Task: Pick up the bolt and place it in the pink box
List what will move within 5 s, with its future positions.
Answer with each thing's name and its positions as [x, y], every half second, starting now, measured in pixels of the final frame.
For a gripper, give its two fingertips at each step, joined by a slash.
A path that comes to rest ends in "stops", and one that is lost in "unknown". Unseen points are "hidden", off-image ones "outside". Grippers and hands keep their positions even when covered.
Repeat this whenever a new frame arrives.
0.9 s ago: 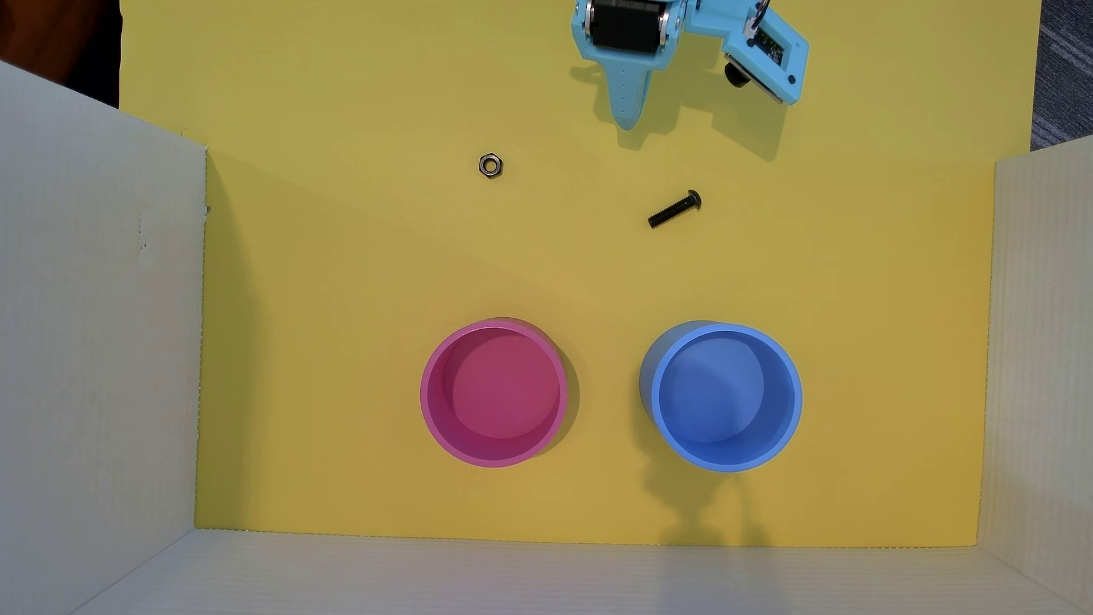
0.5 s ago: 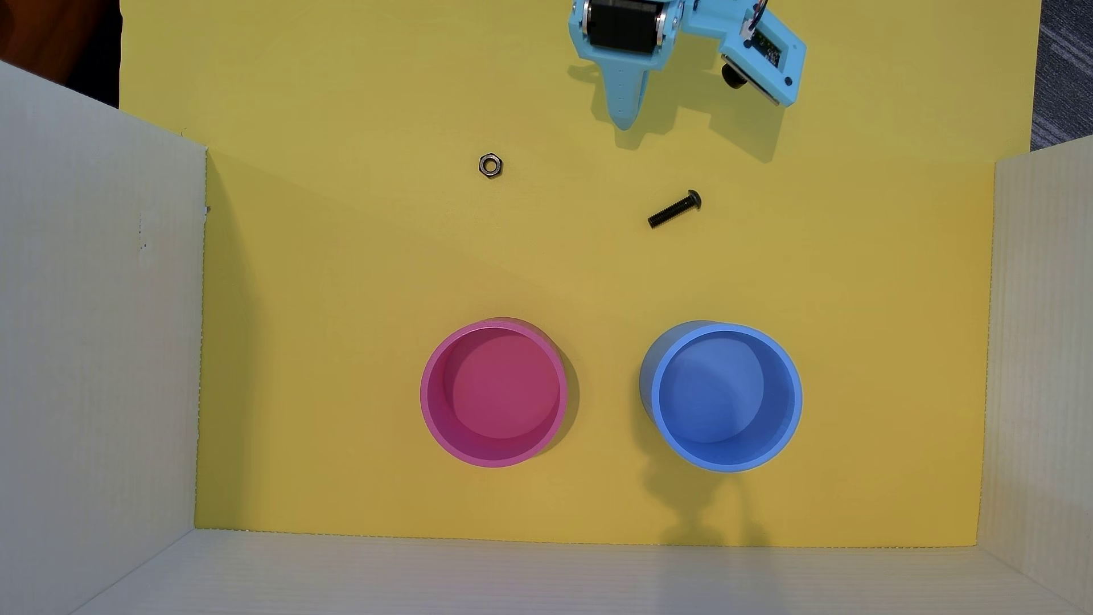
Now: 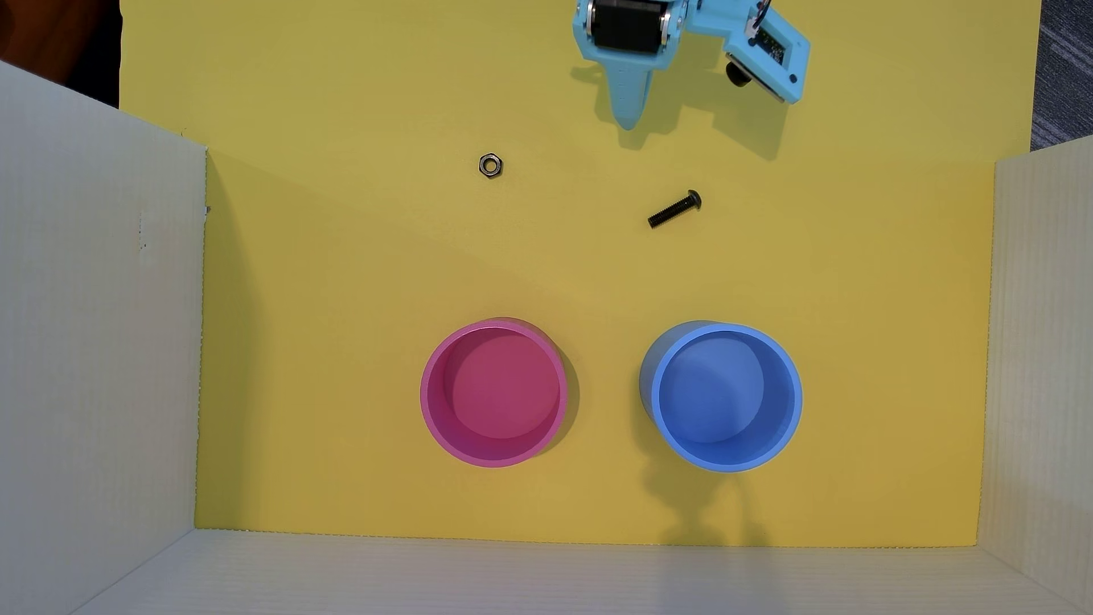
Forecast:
black bolt: [676, 208] [676, 208] [676, 208] [676, 208] [676, 208] hidden hidden hidden hidden [561, 290] [513, 334]
gripper: [624, 119]/[624, 120] [590, 137]/[589, 139] [623, 132]/[626, 141] [645, 152]/[649, 167] [643, 164]/[646, 180] [673, 182]/[679, 208] [670, 178]/[676, 204] [667, 184]/[668, 188] [604, 226]/[604, 230] [544, 312]/[544, 317] [509, 352]/[508, 356]

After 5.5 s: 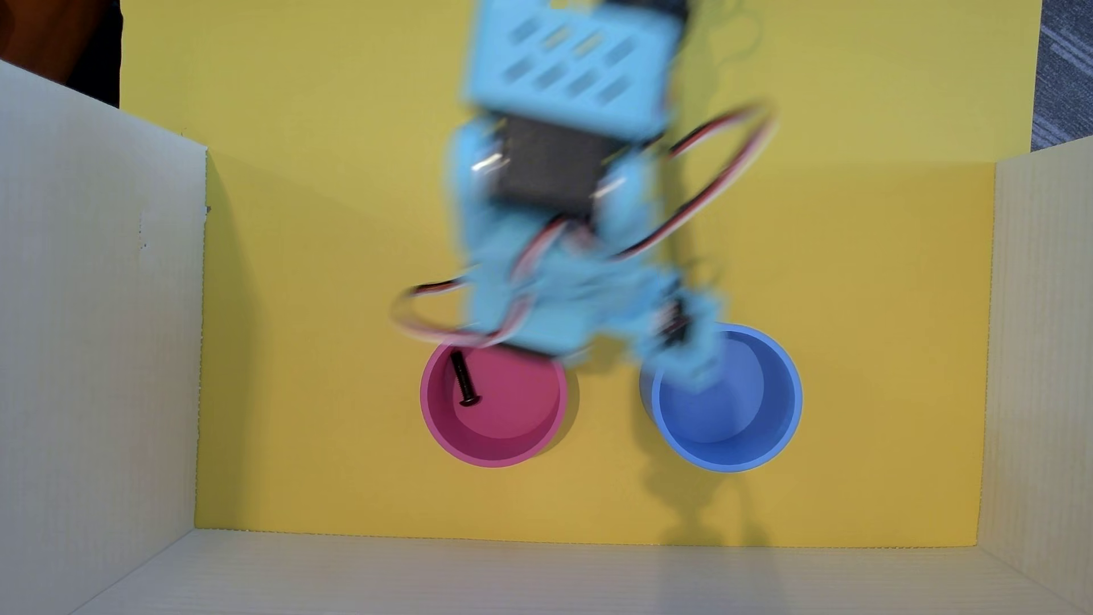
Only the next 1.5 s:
gripper: [543, 324]/[542, 328] [600, 179]/[600, 180] [646, 135]/[646, 136] [644, 116]/[644, 116]

